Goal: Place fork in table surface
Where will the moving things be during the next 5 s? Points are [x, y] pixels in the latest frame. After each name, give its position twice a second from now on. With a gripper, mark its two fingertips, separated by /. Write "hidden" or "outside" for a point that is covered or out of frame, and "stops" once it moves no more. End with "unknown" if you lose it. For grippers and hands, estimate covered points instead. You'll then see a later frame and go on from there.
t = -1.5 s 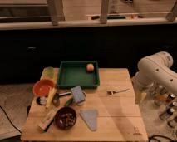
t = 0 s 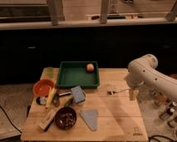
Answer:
robot's right gripper: [132, 99]/[126, 81] [130, 97]/[124, 79] [128, 97]/[123, 79] [128, 97]/[122, 80] [127, 97]/[121, 80] [127, 97]/[121, 81] [128, 97]/[122, 81] [128, 97]/[122, 81] [129, 98]/[123, 82] [129, 98]/[123, 83] [130, 99]/[124, 83]

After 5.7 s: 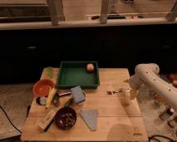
robot's right gripper: [131, 99]/[125, 83] [128, 98]/[121, 83] [125, 97]/[118, 82] [123, 97]/[115, 83] [121, 96]/[115, 85] [118, 92]/[116, 89] [118, 91]/[117, 90] [118, 91]/[117, 90] [119, 91]/[119, 90] [119, 90]/[118, 88] [122, 90]/[120, 88]

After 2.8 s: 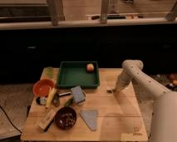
metal fork: [118, 90] [118, 91] [118, 92] [119, 93] [119, 94] [120, 95] [120, 96] [121, 97] [121, 98] [122, 98] [122, 99]
robot's right gripper: [118, 91]/[117, 90] [118, 91]/[117, 90] [119, 91]/[118, 91] [119, 90]/[119, 89] [121, 89]/[120, 87] [122, 91]/[121, 90] [122, 93]/[121, 92] [122, 94]/[121, 93] [122, 97]/[122, 96] [123, 98]/[122, 97] [123, 100]/[122, 99]

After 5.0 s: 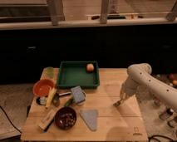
metal fork: [122, 99] [122, 100] [122, 101] [122, 101] [123, 102] [123, 103] [123, 103] [123, 104] [123, 105] stops
robot's right gripper: [123, 100]/[122, 99] [123, 101]/[122, 100] [124, 103]/[123, 102] [124, 104]/[123, 104] [124, 106]/[123, 105] [125, 107]/[123, 106] [124, 108]/[122, 106] [124, 108]/[122, 106] [125, 108]/[121, 106] [125, 108]/[121, 105] [131, 110]/[116, 102]

